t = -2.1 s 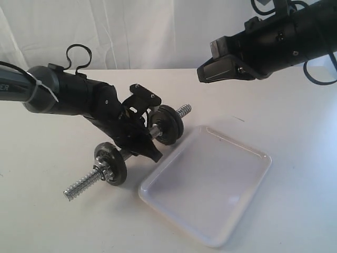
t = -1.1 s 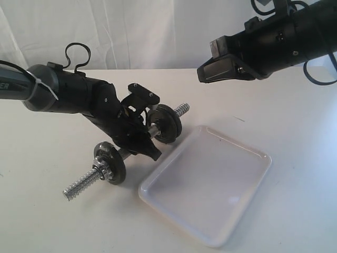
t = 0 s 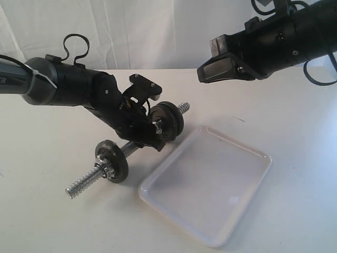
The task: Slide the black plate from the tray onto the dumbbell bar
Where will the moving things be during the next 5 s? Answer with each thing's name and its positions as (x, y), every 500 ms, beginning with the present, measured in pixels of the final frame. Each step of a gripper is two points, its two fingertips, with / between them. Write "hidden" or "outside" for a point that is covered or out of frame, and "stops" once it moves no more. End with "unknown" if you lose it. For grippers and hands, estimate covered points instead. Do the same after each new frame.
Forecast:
robot's left gripper: (142, 134)/(158, 144) (137, 133)/(156, 145) (91, 98)/(107, 111) outside outside outside outside outside outside outside outside
robot's right gripper: (199, 77)/(199, 77) (199, 77)/(199, 77) (199, 77)/(199, 77) (209, 72)/(209, 72) (213, 67)/(213, 67) stops

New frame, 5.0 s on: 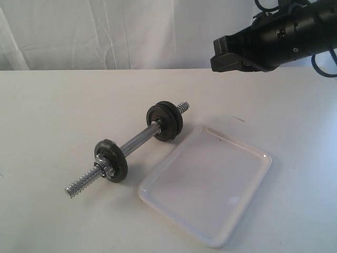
robot's right gripper: (213, 66)/(213, 66) (213, 66)/(213, 66) (213, 66)/(213, 66) (214, 63)/(214, 63) outside outside (328, 47)/(328, 47) (301, 123)/(301, 123) (297, 203)/(297, 203) (280, 249)/(280, 249) (280, 249)/(280, 249)

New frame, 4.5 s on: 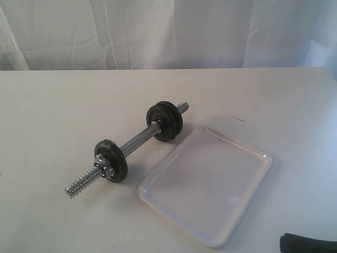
robot's right gripper: (280, 249)/(280, 249) (280, 249)/(280, 249) outside outside outside outside outside outside stops

